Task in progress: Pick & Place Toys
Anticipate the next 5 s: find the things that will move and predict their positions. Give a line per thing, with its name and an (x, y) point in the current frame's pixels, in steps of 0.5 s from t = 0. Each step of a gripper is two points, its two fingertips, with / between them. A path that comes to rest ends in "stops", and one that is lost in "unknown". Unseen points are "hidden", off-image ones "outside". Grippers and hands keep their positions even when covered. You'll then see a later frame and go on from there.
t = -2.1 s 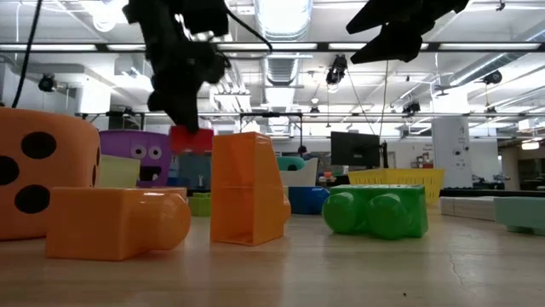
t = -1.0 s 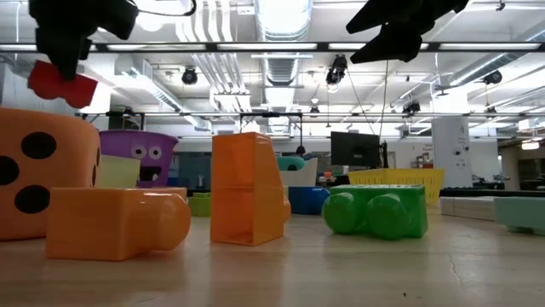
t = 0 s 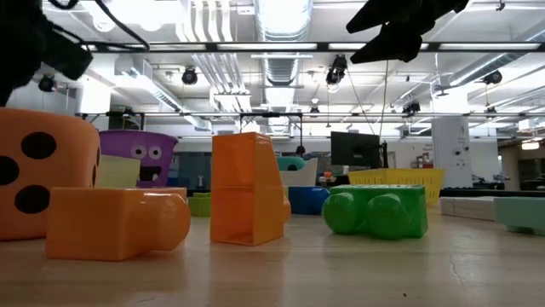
robot's left gripper: outside outside outside outside outside outside (31, 124)/(34, 110) (79, 114)/(86, 90) (98, 121)/(112, 102) (120, 110)/(135, 86) (147, 92)/(162, 60)

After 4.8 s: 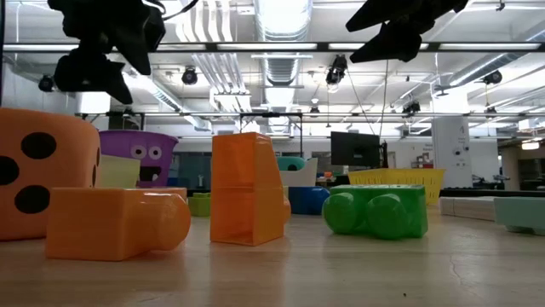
robot's left gripper: (130, 102)/(146, 74) (142, 111)/(158, 80) (152, 83)/(161, 24) (116, 118)/(120, 75) (112, 36)/outside (80, 100)/(53, 96) (62, 90)/(25, 77) (60, 118)/(22, 119) (47, 149)/outside (52, 158)/(5, 172) (51, 158)/(13, 171)

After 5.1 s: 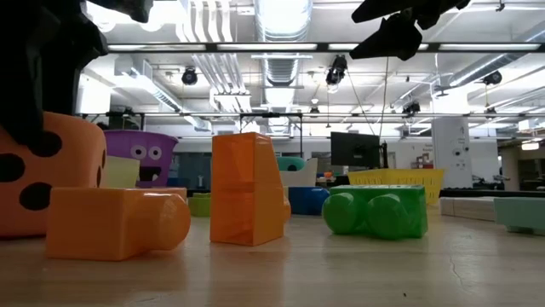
orange plush die: (34, 172) (38, 172) (41, 171) (42, 171) (39, 172) (37, 173) (37, 174) (40, 173) (52, 172) (67, 176) (66, 175)
robot's left gripper: (51, 159)/(12, 173) (49, 162)/(39, 168) (62, 163)/(56, 169) (78, 159)/(74, 164) (89, 126)/(89, 126) (36, 152)/(35, 152) (57, 152)/(26, 151) (66, 136)/(37, 130) (83, 133)/(59, 132) (81, 134)/(64, 140) (89, 132)/(65, 136)
robot's right gripper: (353, 22)/(350, 56) (353, 21)/(351, 56) (354, 19)/(351, 54) (352, 15)/(349, 52) (352, 14)/(349, 51) (352, 13)/(349, 51) (355, 4)/(349, 44) (355, 5)/(350, 45) (355, 20)/(351, 49) (360, 20)/(361, 49) (358, 48)/(359, 70)

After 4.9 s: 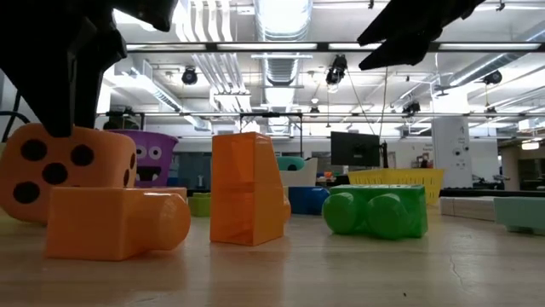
orange plush die: (67, 175) (63, 177) (63, 177) (63, 177) (63, 177) (63, 177) (63, 177) (63, 177) (66, 177) (70, 177) (79, 166)
robot's left gripper: (89, 132)/(66, 136) (77, 132)/(47, 137) (99, 107)/(69, 101) (100, 101)/(74, 102) (85, 106)/(64, 118) (91, 88)/(59, 98) (74, 89)/(37, 96) (81, 91)/(45, 98) (82, 129)/(53, 157) (88, 145)/(69, 179) (87, 156)/(79, 167)

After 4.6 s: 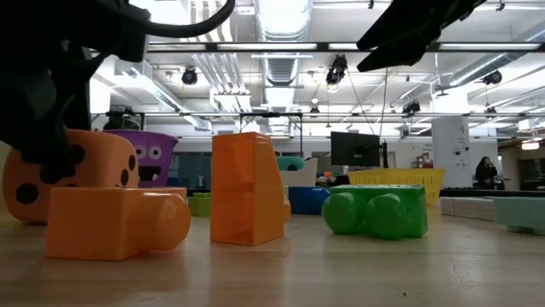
orange plush die: (71, 177) (81, 163) (92, 150) (102, 137) (143, 121) (184, 105) (231, 123) (270, 159) (286, 170) (290, 180) (292, 181)
robot's left gripper: (88, 147)/(71, 178) (90, 154)/(83, 165) (92, 127)/(91, 127) (111, 96)/(111, 96) (146, 72)/(146, 72) (185, 68)/(185, 68) (229, 80)/(229, 80) (237, 79)/(237, 79) (245, 84)/(245, 84) (228, 89)/(231, 87) (208, 81)/(210, 79)
robot's right gripper: (358, 49)/(358, 70) (358, 49)/(358, 70) (358, 49)/(358, 70) (358, 49)/(358, 70) (358, 49)/(358, 70) (358, 49)/(358, 70) (358, 49)/(358, 70) (358, 50)/(358, 70) (358, 49)/(358, 70) (358, 49)/(358, 70) (344, 20)/(346, 49)

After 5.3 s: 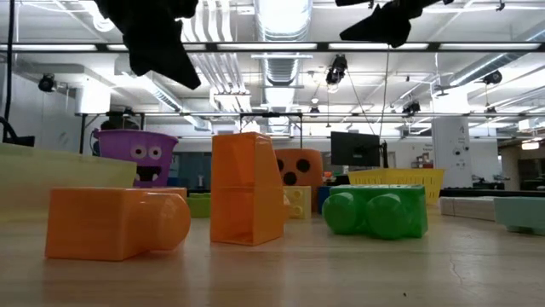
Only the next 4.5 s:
orange plush die: (292, 181) (292, 181) (292, 181) (292, 181) (292, 181) (289, 178) (276, 172) (272, 176) stops
robot's left gripper: (197, 86)/(198, 84) (196, 86)/(197, 84) (194, 87)/(195, 86) (185, 95)/(186, 94) (195, 75)/(193, 69) (198, 79)/(194, 67) (195, 83)/(191, 71) (189, 88)/(184, 79) stops
robot's right gripper: (336, 5)/(340, 37) (352, 48)/(340, 44) (337, 145)/(305, 102) (329, 182)/(297, 141) (332, 164)/(287, 126) (334, 178)/(286, 143) (306, 185)/(266, 151) (272, 173)/(255, 149) (283, 182)/(260, 156) (277, 183)/(261, 156)

